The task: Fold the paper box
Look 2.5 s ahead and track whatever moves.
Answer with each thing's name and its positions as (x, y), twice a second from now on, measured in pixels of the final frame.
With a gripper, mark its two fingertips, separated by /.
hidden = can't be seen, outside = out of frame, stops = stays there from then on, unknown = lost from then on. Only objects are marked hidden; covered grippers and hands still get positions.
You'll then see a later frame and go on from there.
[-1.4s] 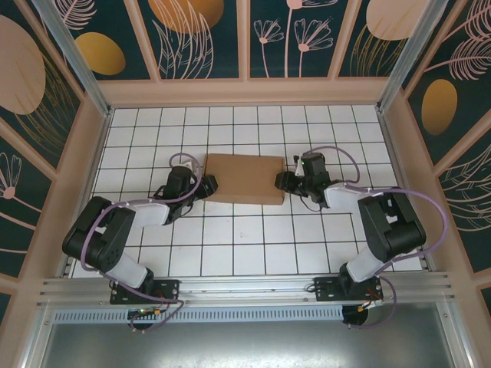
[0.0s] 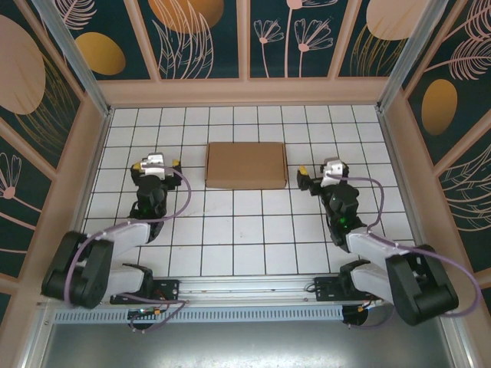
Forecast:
robot's left gripper: (143, 162)/(172, 160) (125, 176)/(153, 169) (131, 168)/(159, 164) stops
robot's right gripper: (304, 165)/(332, 161) (341, 175)/(367, 181) (330, 163)/(356, 166) stops

